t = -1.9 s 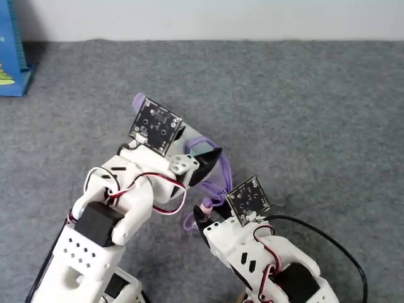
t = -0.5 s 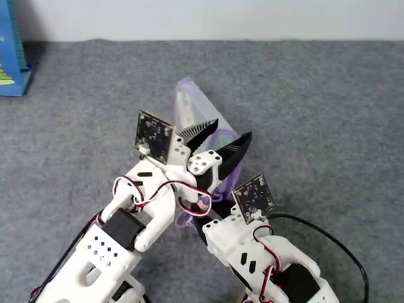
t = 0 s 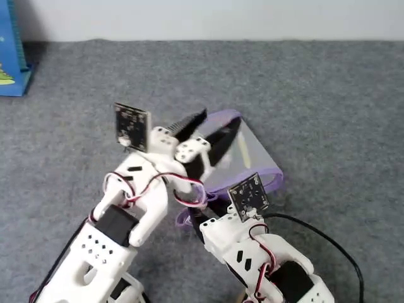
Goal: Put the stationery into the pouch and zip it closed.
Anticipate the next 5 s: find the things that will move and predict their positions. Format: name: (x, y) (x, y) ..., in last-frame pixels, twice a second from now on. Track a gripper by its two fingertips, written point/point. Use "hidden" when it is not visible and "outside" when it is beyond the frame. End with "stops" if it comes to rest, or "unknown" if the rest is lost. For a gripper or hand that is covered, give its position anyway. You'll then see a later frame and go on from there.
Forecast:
purple mesh zipper pouch: (229, 155) (235, 150) (238, 156) (238, 168) (235, 181) (235, 180) (235, 180) (233, 178) (228, 174) (224, 171) (223, 167)
green and white glue stick: (225, 150) (229, 144) (230, 153) (229, 165) (228, 176) (228, 176) (228, 175) (227, 173) (224, 168) (221, 164) (218, 162)
white pen: (215, 141) (220, 134) (219, 146) (218, 159) (218, 167) (218, 167) (218, 166) (216, 166) (212, 166) (208, 167) (207, 166)
yellow pen: (243, 148) (246, 136) (247, 144) (247, 157) (246, 168) (246, 168) (246, 167) (245, 166) (241, 162) (237, 157) (233, 155)
orange-capped pen: hidden (214, 143) (214, 154) (214, 167) (213, 177) (213, 177) (213, 176) (211, 176) (207, 175) (203, 175) (201, 174)
pale green eraser: hidden (198, 136) (198, 151) (197, 164) (196, 169) (196, 169) (196, 169) (195, 169) (193, 170) (191, 170) (188, 171)
left gripper: (206, 109)/(241, 117) (145, 120)/(177, 131) (151, 147)/(186, 171) (158, 167)/(195, 198) (163, 174)/(199, 208) (165, 179)/(203, 216) (174, 178)/(209, 218) (181, 180)/(210, 216) (189, 184)/(206, 210) (196, 189)/(202, 203) (196, 189)/(200, 199)
right gripper: (191, 205)/(205, 199) (203, 188)/(218, 186) (208, 190)/(223, 187) (208, 206)/(224, 202) (205, 227)/(221, 223) (205, 228)/(220, 223) (204, 229)/(219, 225) (206, 227)/(221, 222) (212, 220)/(227, 215) (219, 213)/(232, 207) (247, 185)/(260, 182)

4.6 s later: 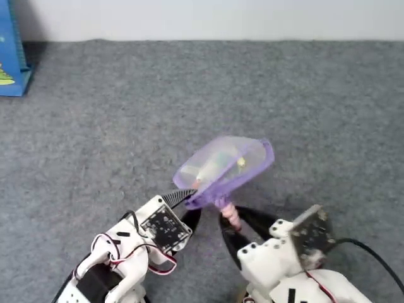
purple mesh zipper pouch: (223, 170) (223, 167) (222, 163) (220, 165) (214, 172) (208, 179) (201, 181) (193, 183) (187, 185) stops
green and white glue stick: (220, 163) (218, 162) (215, 162) (210, 161) (201, 161) (193, 160) (186, 162) (179, 163) (174, 165) stops
white pen: (208, 167) (207, 166) (206, 166) (203, 166) (195, 167) (187, 169) (180, 170) (174, 171) (168, 172) stops
yellow pen: (236, 157) (232, 155) (228, 153) (223, 152) (217, 152) (211, 152) (205, 156) (198, 159) (193, 162) stops
orange-capped pen: (202, 175) (200, 174) (199, 172) (196, 172) (191, 174) (187, 176) (179, 177) (171, 178) (164, 179) stops
pale green eraser: (191, 170) (188, 172) (185, 173) (180, 175) (173, 178) (165, 181) (158, 181) (151, 180) (145, 180) stops
left gripper: (197, 190)/(201, 202) (196, 188)/(199, 199) (195, 187)/(198, 195) (183, 184)/(194, 193) (155, 180)/(186, 191) (128, 176)/(178, 190) (128, 179)/(167, 188) (129, 182)/(155, 187) (130, 186)/(145, 187) (131, 190)/(141, 191) (130, 192)/(137, 194)
right gripper: (220, 211)/(234, 206) (253, 179)/(267, 176) (286, 146)/(301, 146) (297, 133)/(312, 134) (276, 149)/(289, 149) (254, 165)/(266, 165) (253, 175)/(264, 174) (253, 185)/(262, 182) (255, 194)/(262, 191) (266, 198)/(273, 196) (271, 201)/(277, 200)

